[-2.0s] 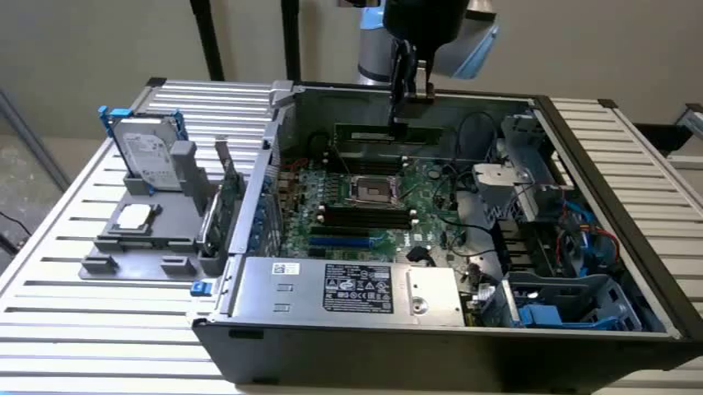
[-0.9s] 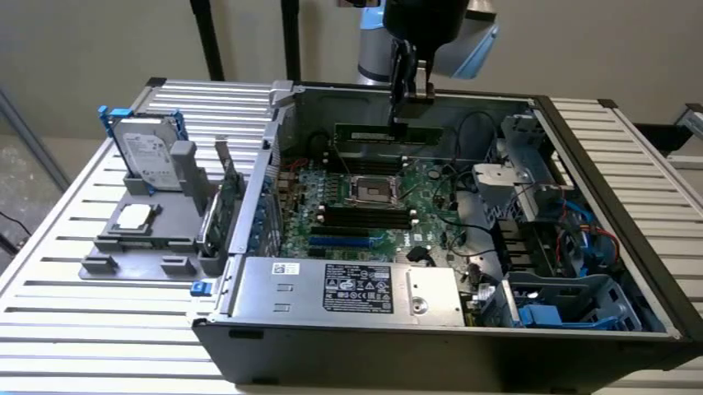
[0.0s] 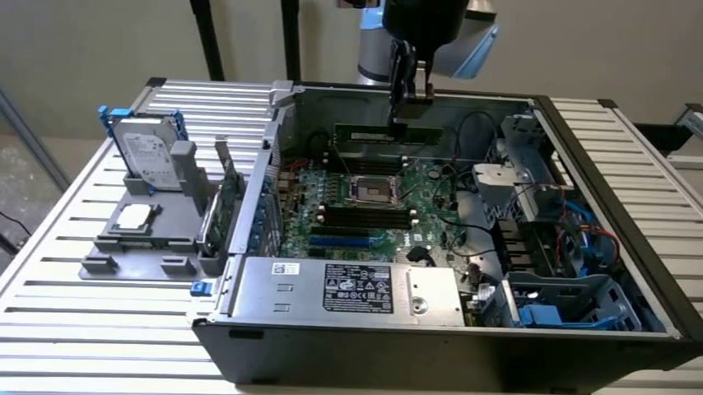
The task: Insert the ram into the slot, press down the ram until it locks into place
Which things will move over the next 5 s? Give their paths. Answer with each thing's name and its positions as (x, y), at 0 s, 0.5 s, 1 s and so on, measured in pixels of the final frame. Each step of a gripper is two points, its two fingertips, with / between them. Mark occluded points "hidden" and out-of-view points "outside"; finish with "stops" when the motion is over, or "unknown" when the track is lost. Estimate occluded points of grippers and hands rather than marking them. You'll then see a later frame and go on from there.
green RAM stick: (388, 135) (385, 140) (382, 145) (379, 150) (376, 155) (375, 160) (375, 165) (375, 169) (375, 174) (374, 179) (373, 184)
black robot gripper: (398, 136)/(395, 131) (394, 141)/(393, 136) (391, 146)/(390, 141) (388, 151)/(387, 145) (385, 156)/(384, 150) (384, 161)/(383, 155) (383, 166)/(382, 160) (383, 170)/(382, 165) (382, 176)/(381, 170) (382, 181)/(381, 176) (381, 186)/(380, 181)

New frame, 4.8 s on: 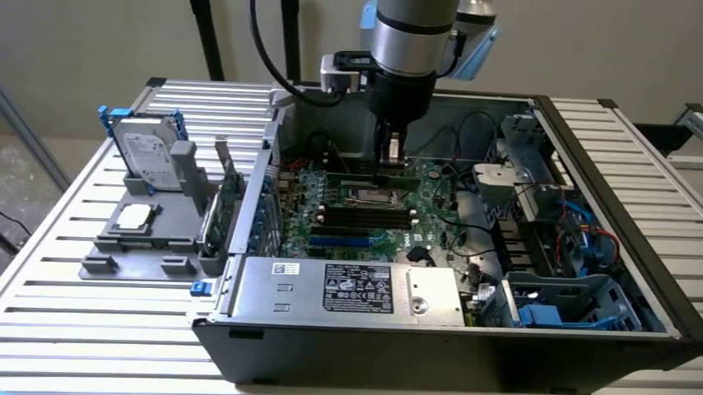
green RAM stick: (373, 182) (373, 187) (372, 192) (372, 197) (371, 202) (370, 205) (369, 208) stops
black robot gripper: (381, 184)/(380, 179) (380, 189)/(379, 184) (380, 194)/(379, 188) (379, 199)/(378, 193) (379, 203)/(378, 198) (378, 206)/(377, 200) (377, 209)/(376, 203) stops

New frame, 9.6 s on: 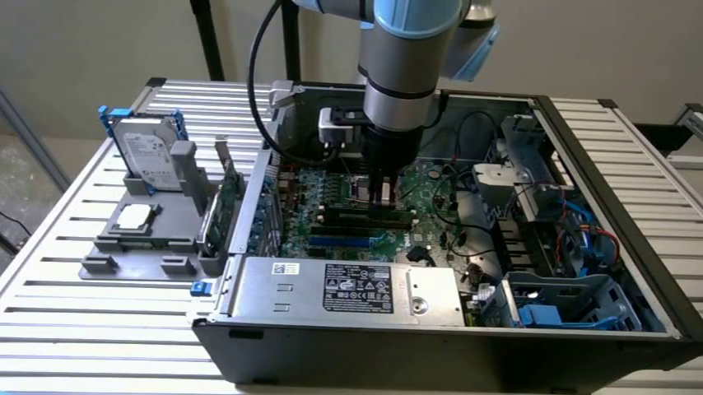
black robot gripper: (375, 217)/(375, 212) (374, 219)/(374, 212) (374, 220)/(374, 213) (373, 220)/(373, 209) (374, 212)/(374, 199) (375, 208)/(375, 197) (375, 207)/(375, 199) (375, 206)/(375, 200) stops

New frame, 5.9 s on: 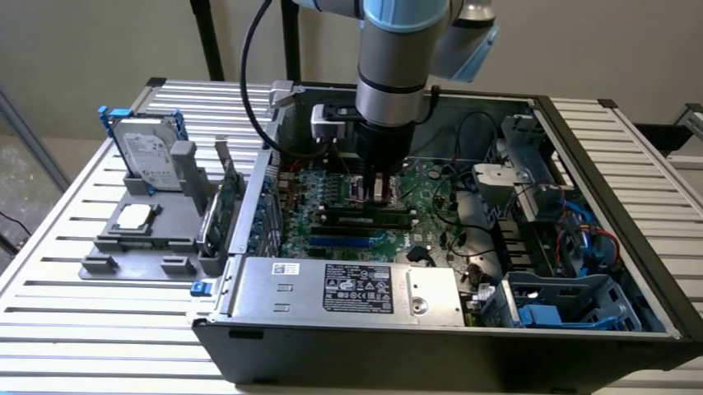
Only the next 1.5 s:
black robot gripper: (369, 214)/(369, 210) (369, 211)/(369, 207) (370, 205)/(370, 201) (372, 197)/(372, 193)

